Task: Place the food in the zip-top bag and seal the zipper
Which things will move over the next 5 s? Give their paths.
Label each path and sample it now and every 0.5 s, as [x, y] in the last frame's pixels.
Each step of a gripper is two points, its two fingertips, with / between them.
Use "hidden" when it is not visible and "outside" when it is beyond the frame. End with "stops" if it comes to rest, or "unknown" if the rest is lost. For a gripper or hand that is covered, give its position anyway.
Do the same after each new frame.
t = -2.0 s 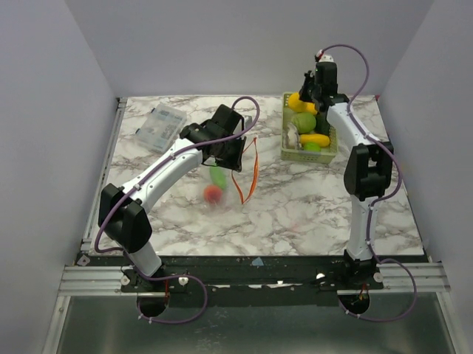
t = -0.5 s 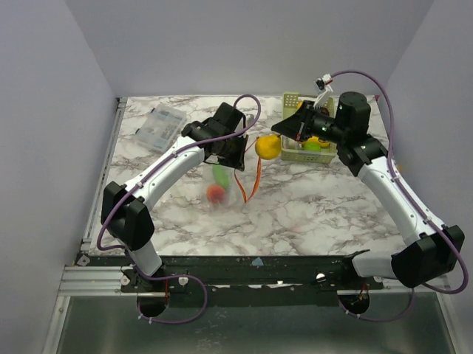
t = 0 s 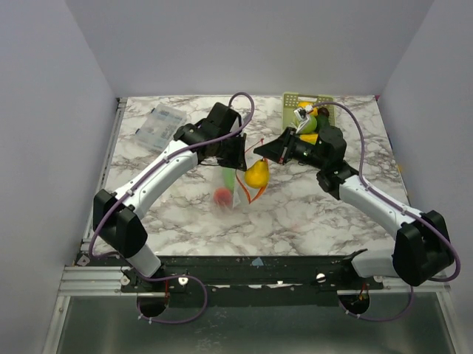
clear zip-top bag with orange zipper: [240, 177] [253, 171] stops
yellow pear: [257, 174] [257, 171] [248, 179] [242, 184] stops
white oyster mushroom: hidden hidden hidden hidden [293, 136] [293, 137] [293, 137] [292, 137] [294, 132] [300, 129] [299, 136]
red peach: [222, 196] [238, 200] [241, 202] stops
small green gourd: [229, 178] [248, 187] [252, 188] stops
robot's right gripper: [255, 149]/[255, 149] [258, 152]/[258, 152] [252, 146]/[262, 145] [270, 129]/[283, 129] [301, 115]/[315, 123] [294, 117]/[311, 128] [288, 136]/[303, 140] [289, 141]/[292, 141] [298, 129]/[298, 129] [305, 117]/[306, 117] [302, 117]/[310, 119]

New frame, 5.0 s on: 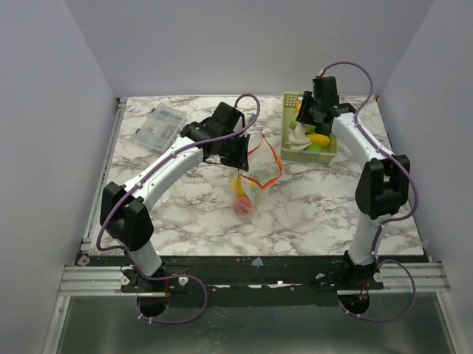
white oyster mushroom: [299, 136] [294, 139] [294, 139] [293, 139] [291, 138] [290, 137] [289, 132] [287, 124] [260, 153] [258, 167] [256, 176]
red peach: [242, 205] [242, 205] [242, 205] [242, 205] [242, 205] [242, 205] [242, 205] [242, 205] [242, 205] [239, 204] [248, 198]
robot's right gripper: [297, 118]/[307, 121] [298, 120]/[316, 126] [304, 140]/[315, 148] [296, 138]/[306, 145] [296, 145]/[306, 149] [293, 148]/[299, 152] [304, 138]/[304, 138] [298, 131]/[299, 131] [268, 161]/[268, 160] [267, 178]/[268, 178] [272, 169]/[274, 168]

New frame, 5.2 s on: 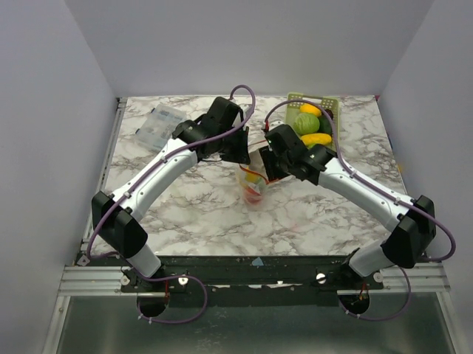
yellow pear: [251, 178] [243, 175] stops
long yellow squash: [316, 139] hidden [316, 139] [315, 139] [314, 139] [313, 139] [314, 137] [312, 130] [304, 135] [285, 146] [257, 158]
red peach: [253, 195] [239, 197] [234, 198] stops
small green gourd: [258, 182] [253, 174] [251, 169] [252, 169] [252, 169] [252, 169] [252, 169] [252, 169] [252, 169] [253, 170] hidden
robot's right gripper: [269, 172]/[281, 167] [259, 154]/[280, 148] [299, 114]/[323, 119] [315, 125]/[329, 139] [314, 128]/[323, 143] [316, 135]/[320, 147] [316, 135]/[321, 145] [318, 107]/[325, 116] [300, 133]/[308, 136] [272, 152]/[280, 145] [252, 156]/[266, 147]

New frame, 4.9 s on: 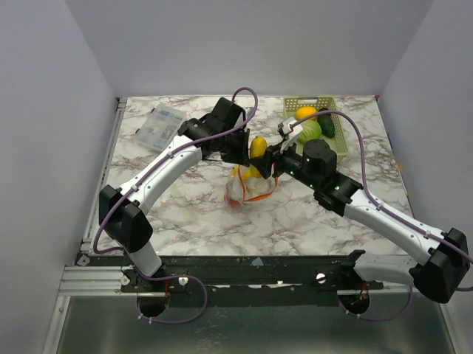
long yellow squash: [257, 156] [254, 167] [253, 169] stops
bright green round fruit: hidden hidden [312, 150] [312, 150] [312, 150] [311, 149] [313, 139] [295, 144] [266, 165] [266, 185] [266, 190]
robot's right gripper: [252, 158]/[263, 150] [257, 152]/[275, 144] [287, 112]/[308, 114] [310, 120]/[329, 127] [303, 144]/[322, 148] [304, 150]/[321, 152] [307, 137]/[322, 139] [290, 141]/[300, 140] [264, 164]/[269, 156] [253, 172]/[265, 161] [257, 146]/[274, 137]

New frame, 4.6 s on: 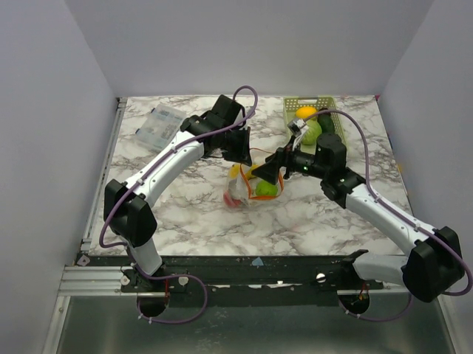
dark green avocado: [327, 126] [327, 127] [327, 128] [327, 128] [327, 128] [325, 128] [325, 128] [325, 128] [324, 124] [318, 120] [292, 139]
robot's right gripper: [253, 170]/[265, 159] [260, 139]/[279, 131] [308, 100]/[326, 106] [315, 110]/[327, 114] [320, 116]/[332, 118] [319, 118]/[333, 120] [317, 118]/[332, 120] [319, 119]/[328, 120] [321, 113]/[330, 115] [312, 109]/[322, 111] [296, 119]/[302, 120]

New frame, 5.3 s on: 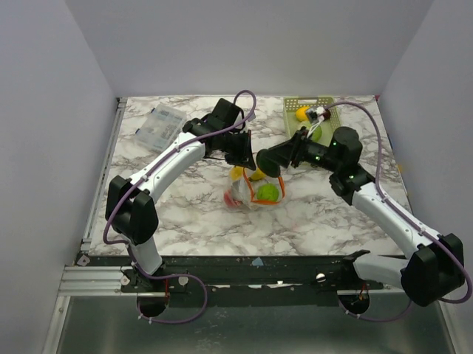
clear zip-top bag with orange zipper: [256, 182] [255, 182] [251, 184] [245, 189] [242, 194] [239, 196] [239, 188] [247, 174] stops
yellow pear: [238, 174] [236, 174] [233, 175] [228, 179] [227, 184] [228, 186] [235, 178] [248, 164] [251, 166] stops
white oyster mushroom: [253, 190] [252, 191] [248, 193] [242, 198] [237, 203] [235, 205] [233, 203] hidden hidden hidden hidden
long yellow squash: [256, 174] [256, 174] hidden [245, 176] [246, 180] [247, 182] [250, 179] [262, 175] stops
bright green round fruit: [268, 193] [267, 191] [264, 192] [257, 198] [253, 206] [251, 208] [246, 200] [243, 188] [247, 189] [248, 188] [248, 184]
dark green avocado: [268, 163] [259, 177] [256, 177] [250, 183] [247, 190] [244, 192] [243, 184] [247, 170] [250, 172] stops
red peach: [233, 198] [232, 198] [228, 199] [222, 203] [218, 206] [217, 206] [217, 206] hidden hidden hidden hidden
robot's left gripper: [255, 167]/[255, 167] [253, 166]/[253, 166] [249, 166]/[249, 166] [240, 175]/[240, 175] [239, 180]/[239, 180] [239, 182]/[239, 182] [218, 177]/[235, 183] [207, 180]/[223, 186] [209, 181]/[227, 195] [221, 181]/[230, 197] [217, 181]/[217, 181]
robot's right gripper: [264, 153]/[268, 150] [252, 169]/[262, 164] [262, 148]/[278, 139] [271, 170]/[280, 156] [266, 181]/[271, 163] [258, 176]/[258, 173] [259, 159]/[259, 159] [264, 155]/[264, 155] [266, 157]/[266, 157] [266, 159]/[266, 159] [271, 156]/[271, 156]

